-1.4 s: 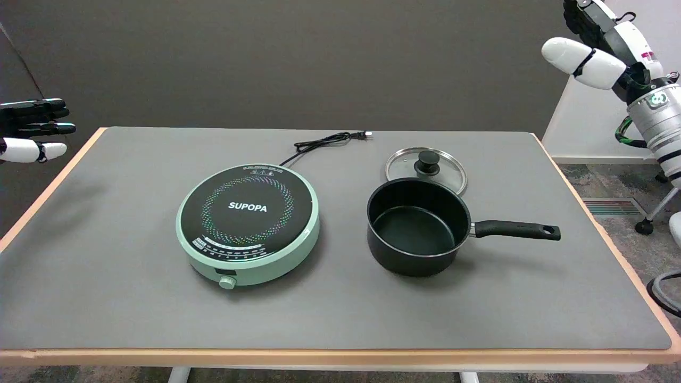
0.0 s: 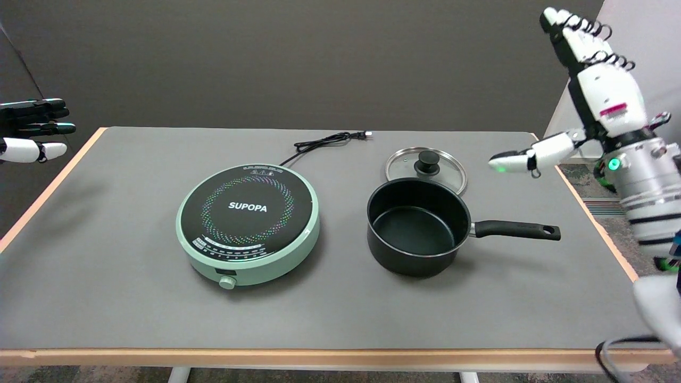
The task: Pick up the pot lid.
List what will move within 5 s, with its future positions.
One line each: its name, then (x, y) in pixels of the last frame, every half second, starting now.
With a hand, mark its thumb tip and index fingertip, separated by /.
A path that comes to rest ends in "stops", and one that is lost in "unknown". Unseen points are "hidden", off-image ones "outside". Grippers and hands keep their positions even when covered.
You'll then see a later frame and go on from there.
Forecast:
right robot hand: (490, 163)/(546, 13) (489, 197)/(550, 51) (483, 225)/(543, 85) (473, 248)/(527, 116) (464, 271)/(511, 148) (464, 281)/(502, 163) (462, 275)/(492, 159) (460, 268)/(476, 154) (466, 269)/(478, 156) (469, 271)/(483, 158) (472, 272)/(488, 160)

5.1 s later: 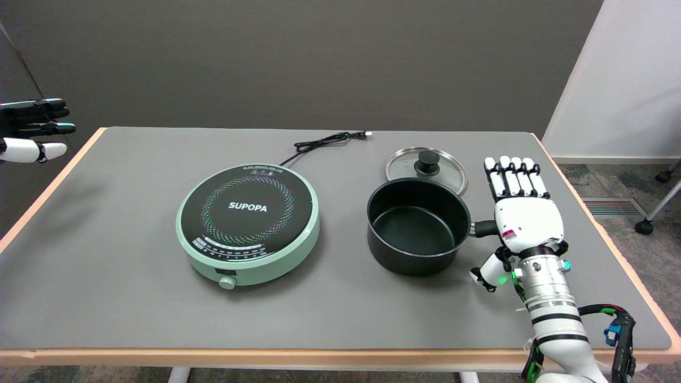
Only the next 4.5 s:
black saucepan: (431, 227) (431, 227) (431, 227) (431, 227) (431, 227) (431, 227) (431, 229) (433, 222) (435, 210) (428, 168)
right robot hand: (472, 272)/(488, 161) (472, 270)/(482, 181) (472, 268)/(476, 202) (471, 264)/(476, 204) (472, 266)/(480, 210) (479, 265)/(494, 221) (481, 259)/(497, 226) (484, 249)/(498, 226) (484, 238)/(498, 218) (480, 197)/(495, 177)

